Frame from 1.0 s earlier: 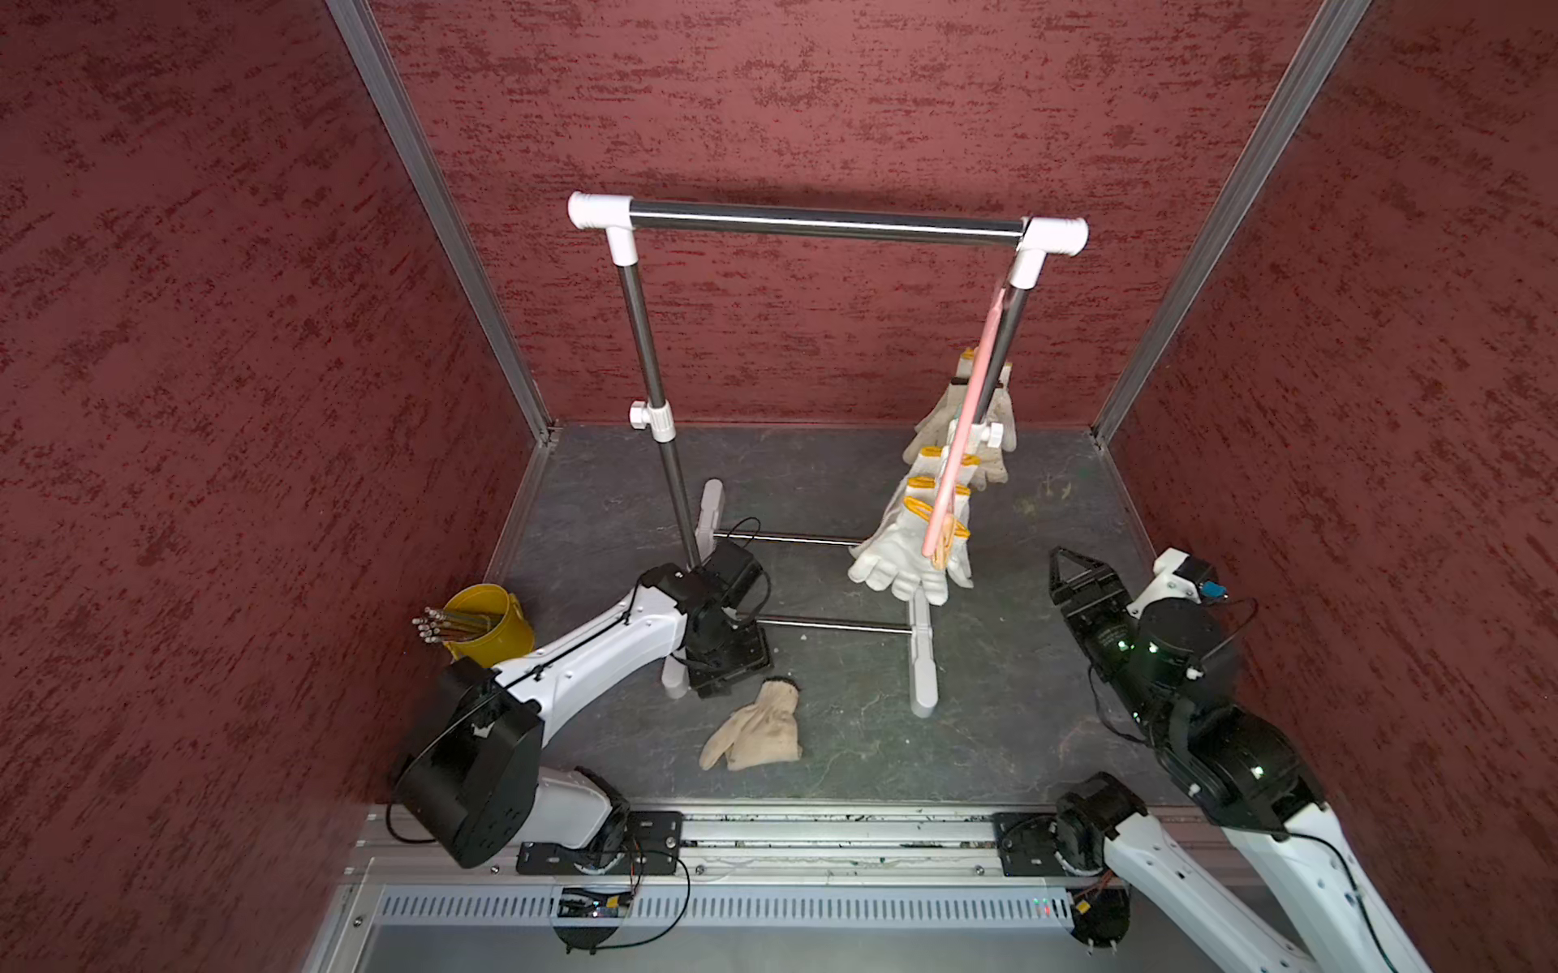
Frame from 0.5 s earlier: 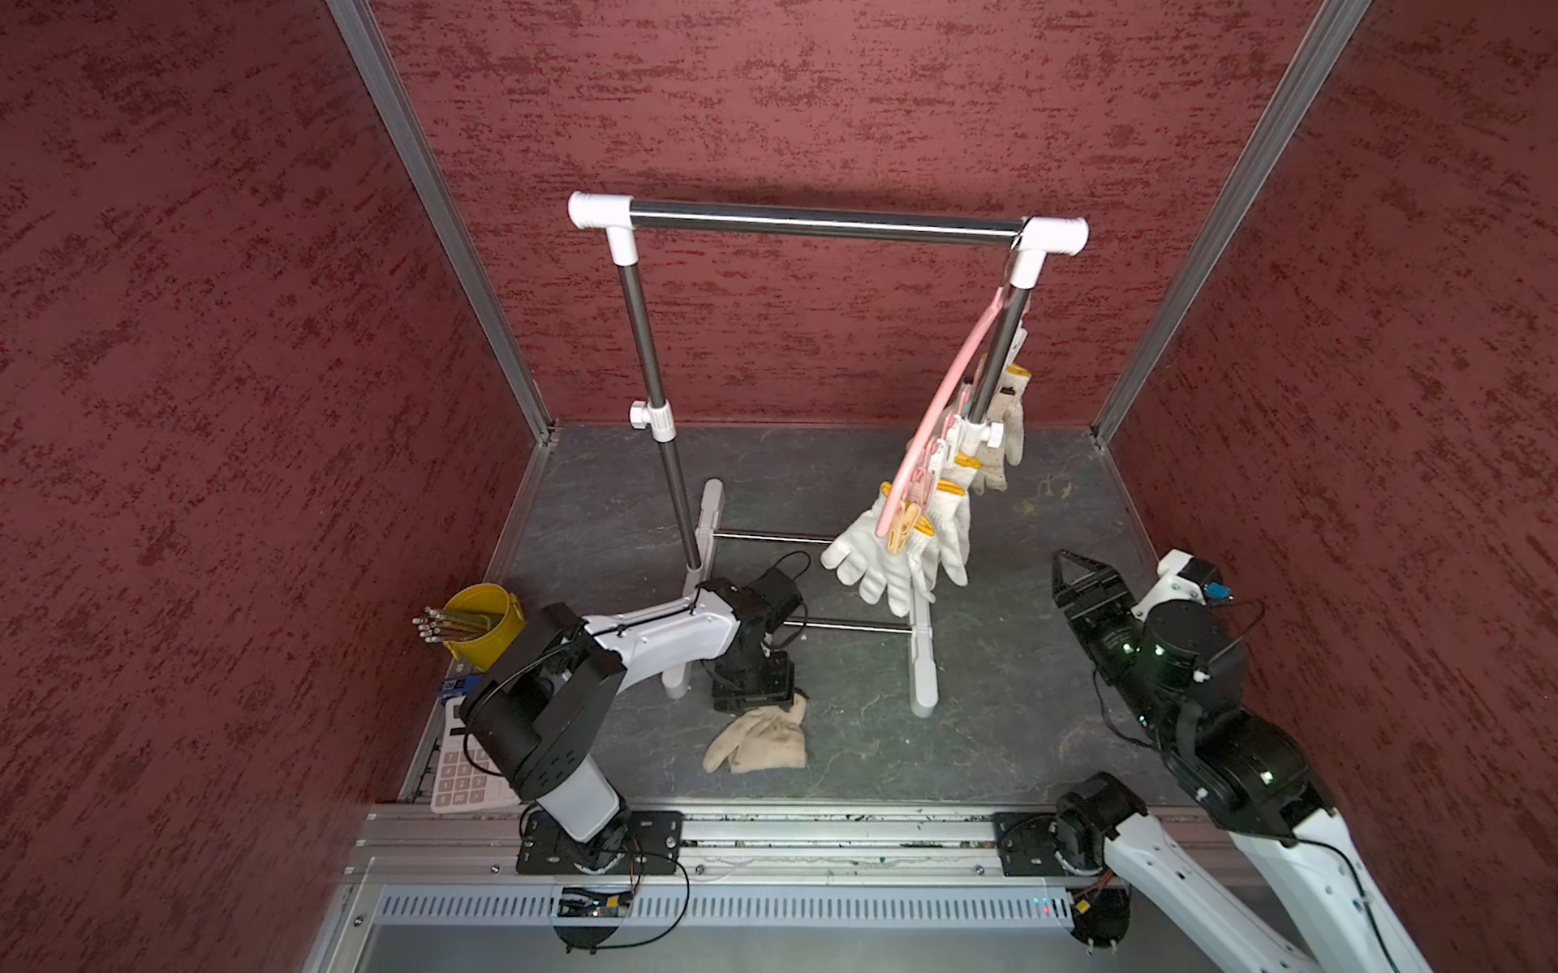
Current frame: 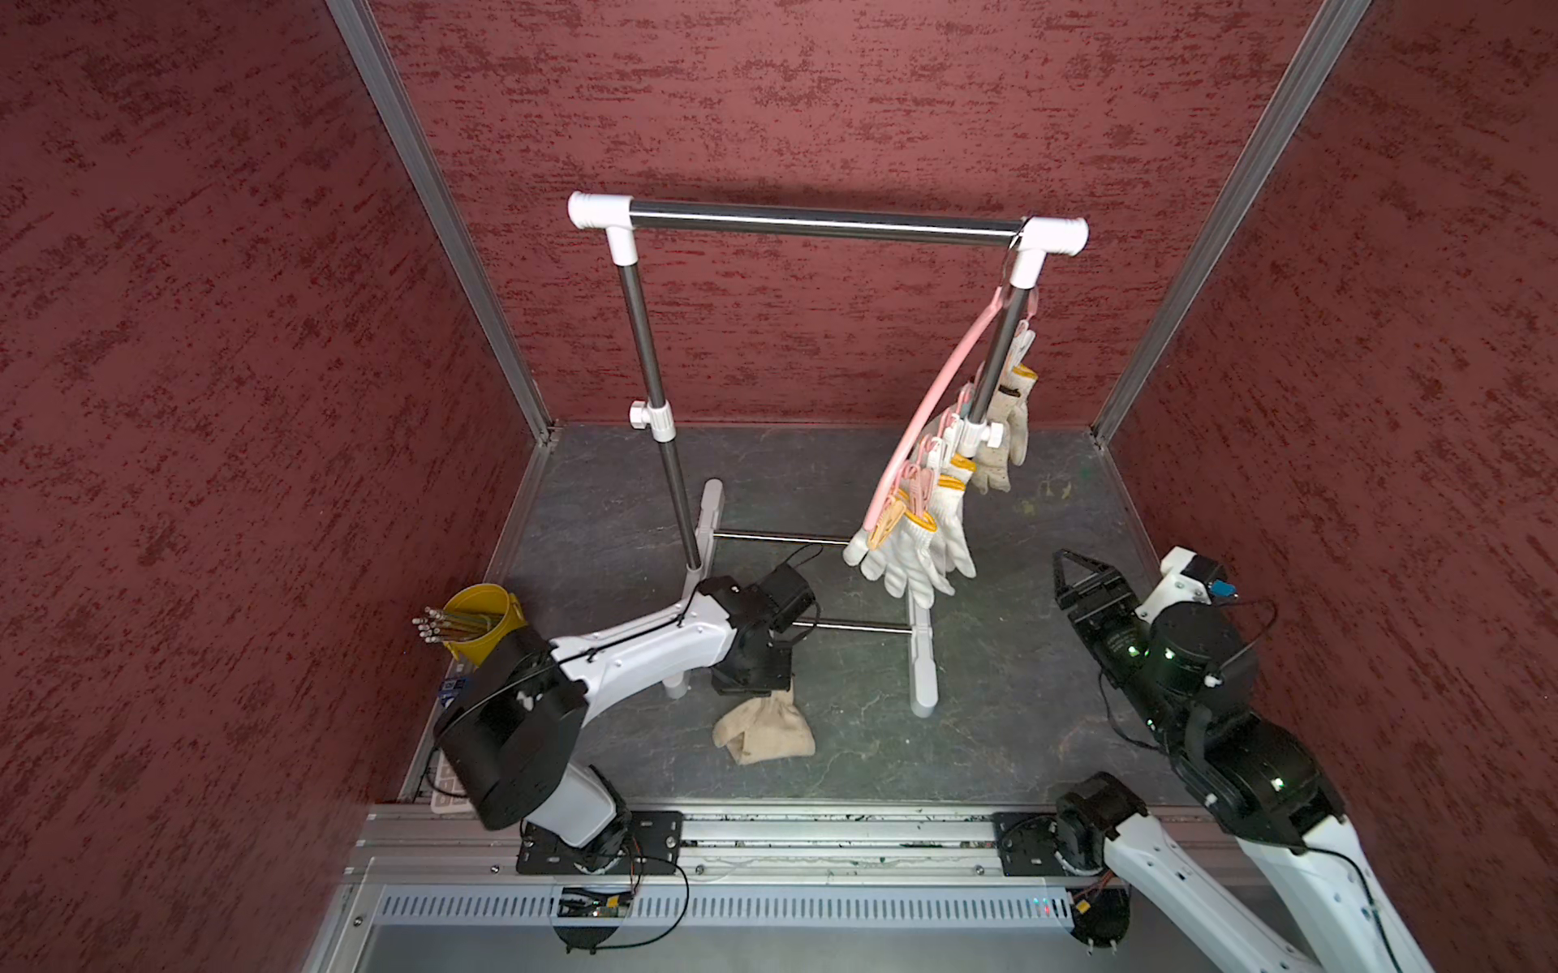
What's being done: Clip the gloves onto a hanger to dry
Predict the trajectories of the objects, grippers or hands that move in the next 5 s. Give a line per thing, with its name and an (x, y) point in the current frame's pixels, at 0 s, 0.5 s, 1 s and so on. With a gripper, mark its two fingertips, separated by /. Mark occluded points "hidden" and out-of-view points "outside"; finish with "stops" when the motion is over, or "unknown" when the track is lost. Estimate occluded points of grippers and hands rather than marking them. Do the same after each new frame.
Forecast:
cream work glove: (764, 725) (801, 625) (828, 606) (852, 574) (852, 572) (866, 568) (869, 567) (869, 567) (863, 587) (861, 617) (900, 624)
pink clip hanger with gloves: (937, 433) (950, 433) (962, 438) (969, 438) (964, 438) (958, 436) (950, 430) (944, 427) stops
left gripper: (757, 693)/(777, 691) (794, 601)/(790, 620) (818, 579)/(811, 589) (847, 547)/(842, 557) (847, 547)/(842, 557) (863, 537)/(858, 547) (867, 535)/(862, 545) (867, 535)/(862, 545) (866, 555)/(861, 565) (869, 585)/(864, 595) (900, 591)/(895, 601)
right gripper: (1059, 552)/(1056, 579) (1000, 550)/(1004, 567) (971, 545)/(974, 559) (962, 538)/(962, 557) (952, 535)/(952, 552) (932, 531)/(930, 550) (917, 518)/(911, 536) (909, 508)/(901, 525) stops

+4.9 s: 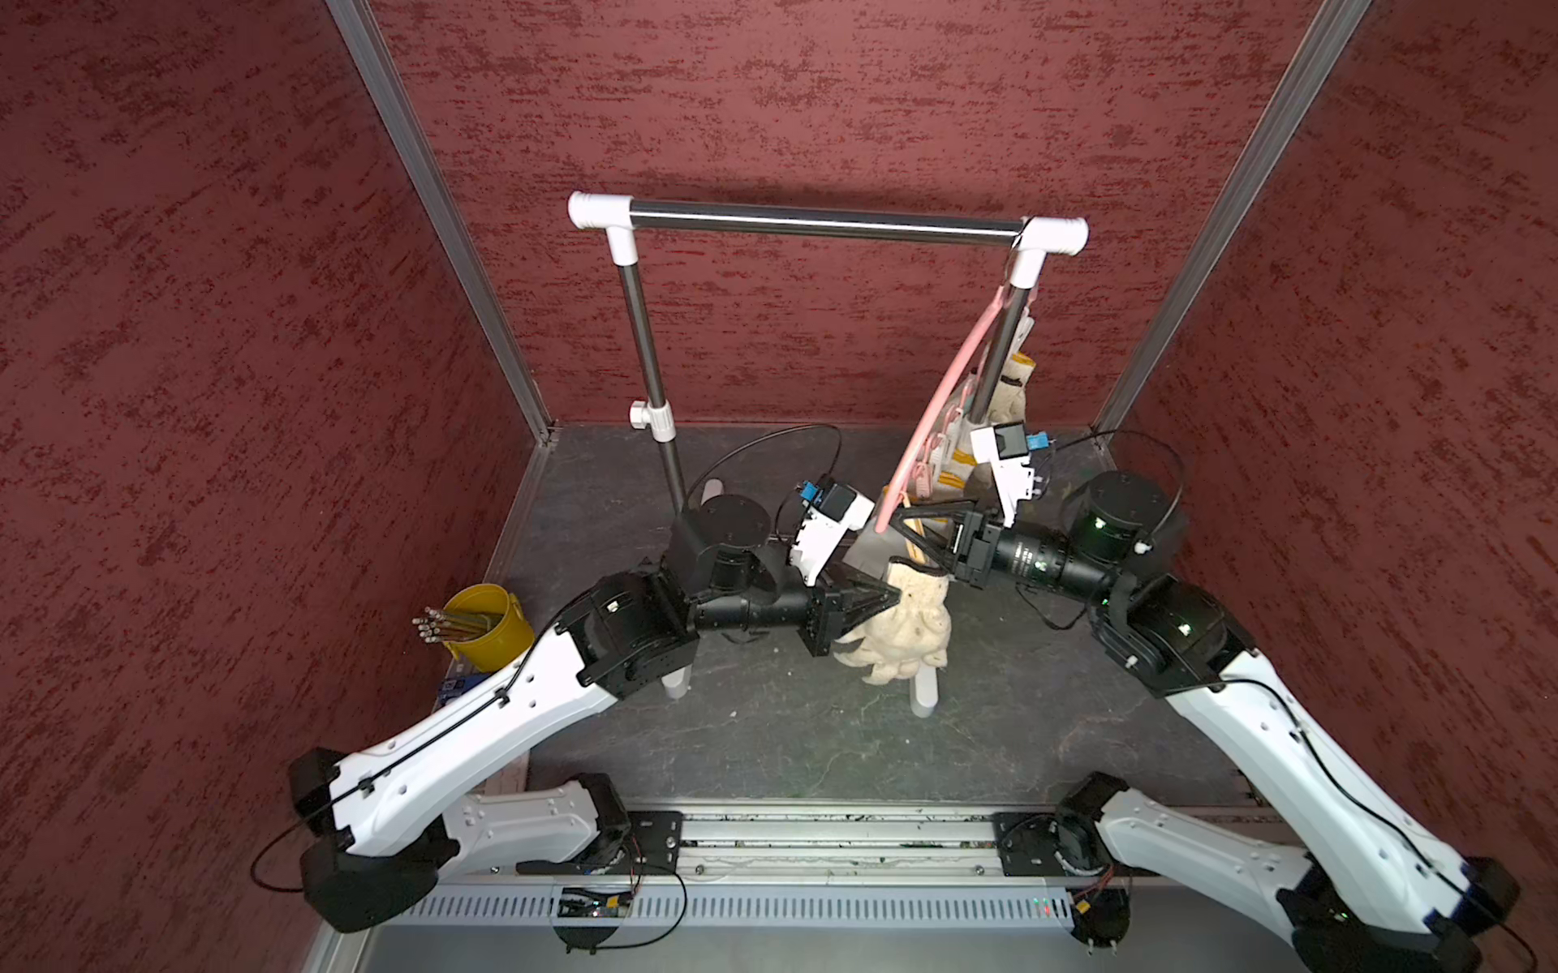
cream work glove: (901, 625) (898, 620) (901, 614) (906, 625) (906, 625) (904, 618) (902, 609) (900, 600) (896, 589) stops
left gripper: (901, 591)/(896, 601) (896, 591)/(891, 600) (901, 584)/(896, 594) (908, 591)/(903, 601) (910, 591)/(905, 601) (905, 581)/(901, 592) (898, 570)/(895, 582) (864, 560)/(864, 574) (756, 554)/(763, 572) (647, 547)/(662, 570) (612, 545)/(630, 571)
right gripper: (901, 508)/(891, 523) (906, 509)/(899, 523) (911, 511)/(903, 525) (913, 511)/(906, 525) (915, 509)/(906, 523) (919, 505)/(909, 521) (922, 501)/(913, 519) (938, 503)/(928, 523) (988, 518)/(975, 543) (1038, 533)/(1021, 563) (1059, 548)/(1040, 583)

